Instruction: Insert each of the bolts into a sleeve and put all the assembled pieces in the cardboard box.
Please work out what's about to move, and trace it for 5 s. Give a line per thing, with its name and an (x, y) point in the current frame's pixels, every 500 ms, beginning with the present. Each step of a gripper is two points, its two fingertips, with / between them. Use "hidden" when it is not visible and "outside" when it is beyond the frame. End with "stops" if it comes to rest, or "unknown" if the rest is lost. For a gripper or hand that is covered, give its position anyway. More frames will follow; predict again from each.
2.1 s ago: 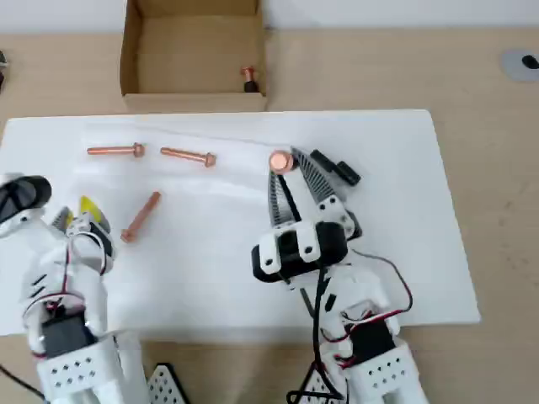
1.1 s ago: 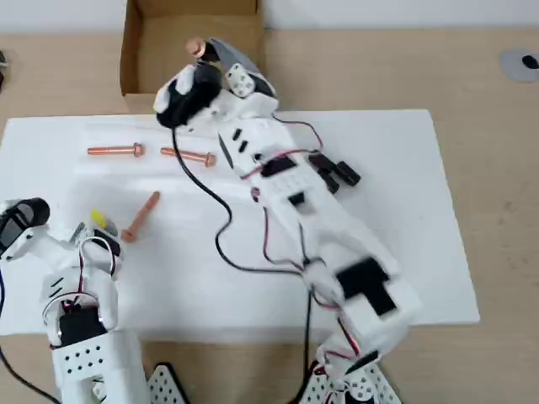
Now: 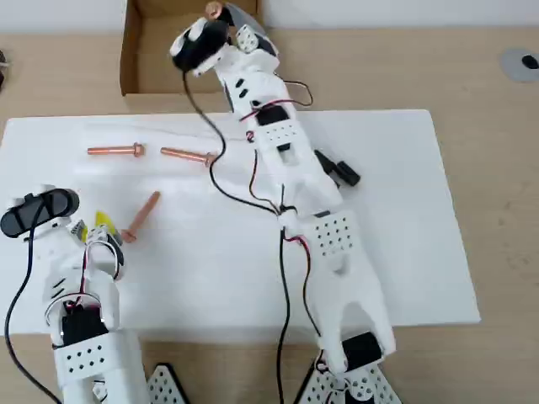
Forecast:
copper bolt with black sleeve: (219, 13) hidden hidden hidden hidden hidden (240, 77) stops
left gripper: (99, 211)/(83, 220) (101, 211)/(84, 220) (101, 211)/(84, 220) (101, 211)/(84, 220) (101, 211)/(84, 220) (110, 222)/(92, 231) (117, 231)/(99, 239) (118, 232)/(104, 236) (110, 208)/(96, 221) (149, 190)/(128, 215) (150, 188)/(129, 213)
right gripper: (216, 22)/(227, 3) (211, 15)/(227, 3) (221, 38)/(237, 30) (230, 71)/(246, 66) (221, 84)/(248, 77) (247, 62)/(271, 55) (272, 59)/(295, 51) (291, 138)/(314, 119) (337, 190)/(359, 164) (338, 199)/(361, 170) (323, 195)/(348, 166)

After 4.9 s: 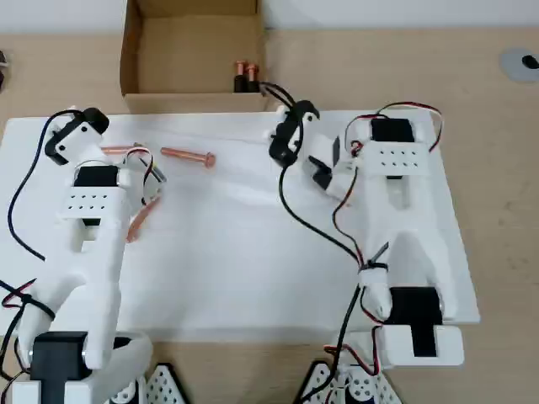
black sleeve: hidden hidden hidden hidden hidden (402, 128) (411, 118) (417, 114) (420, 111) stops
black sleeve: (319, 165) hidden hidden hidden hidden hidden hidden (317, 132) (307, 130) hidden hidden
left gripper: (150, 187)/(130, 212) (150, 194)/(128, 215) (150, 195)/(128, 215) stops
right gripper: (324, 194)/(349, 165) (317, 199)/(344, 168) (313, 197)/(342, 167) (321, 185)/(348, 157) (327, 174)/(354, 149) (330, 168)/(355, 146) (331, 164)/(355, 142) (332, 158)/(358, 134) (325, 171)/(352, 145) (318, 184)/(345, 159) (312, 198)/(339, 173)

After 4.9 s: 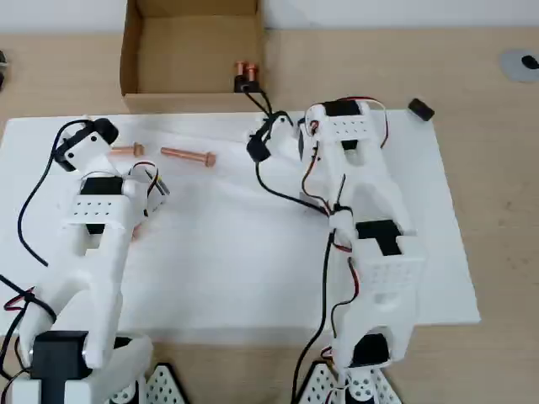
left gripper: (148, 197)/(128, 215) (144, 205)/(127, 219) (141, 210)/(126, 221) stops
right gripper: (312, 199)/(339, 173) (312, 198)/(339, 173) (313, 192)/(340, 168) (310, 197)/(338, 173) (307, 207)/(334, 185) (312, 207)/(335, 187) (312, 205)/(335, 187) (312, 205)/(335, 187) (313, 205)/(332, 190) stops

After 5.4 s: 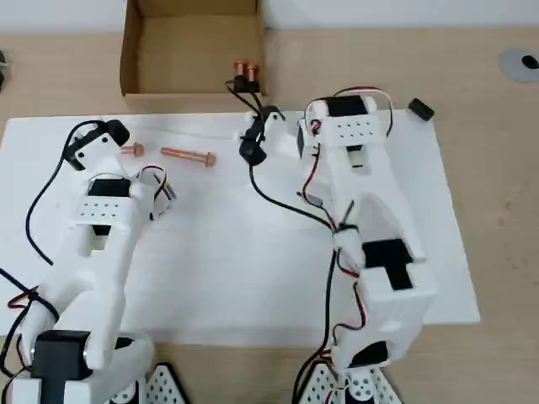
right gripper: (315, 207)/(335, 192) (320, 212)/(340, 196) (320, 222)/(341, 206) (322, 229)/(343, 212) (325, 230)/(344, 213) (328, 231)/(345, 214) (328, 230)/(343, 214) (329, 229)/(342, 215) (331, 223)/(343, 211) (337, 208)/(349, 196) (344, 193)/(356, 180)

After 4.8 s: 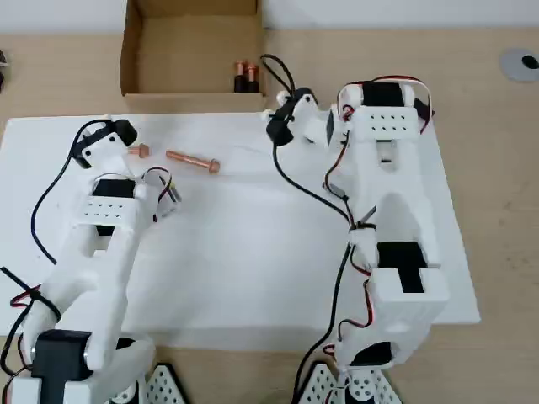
copper bolt: hidden hidden (136, 223) hidden hidden hidden (121, 217) (125, 221) (130, 221) (131, 211) (132, 206)
left gripper: (145, 212)/(130, 221) (147, 215)/(131, 219) (125, 226)/(111, 219) (115, 224)/(103, 217) (115, 227)/(104, 219) (114, 226)/(103, 218) (114, 227)/(104, 218) (120, 234)/(112, 225) (122, 233)/(115, 224) (122, 219)/(118, 210) (124, 211)/(122, 201)
right gripper: (340, 197)/(352, 184) (352, 185)/(364, 173) (345, 229)/(357, 216) (338, 235)/(350, 222) (336, 236)/(348, 224) (334, 238)/(345, 225) stops

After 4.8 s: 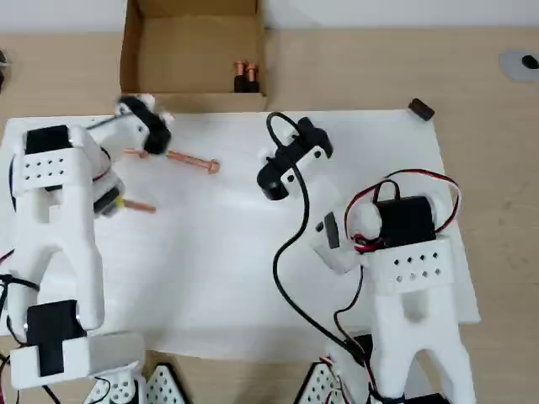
copper bolt: (128, 204) (139, 210) (135, 204) (120, 189) (120, 189) (120, 189) (120, 189) (120, 190) (124, 193) (121, 187) (114, 177)
left gripper: (120, 207)/(120, 197) (129, 217)/(126, 206) (126, 207)/(119, 198) (104, 191)/(103, 179) (98, 207)/(104, 185) (105, 217)/(103, 186) (96, 205)/(92, 183) (107, 207)/(101, 188) (109, 209)/(104, 193) (103, 198)/(100, 184) (91, 179)/(93, 167)

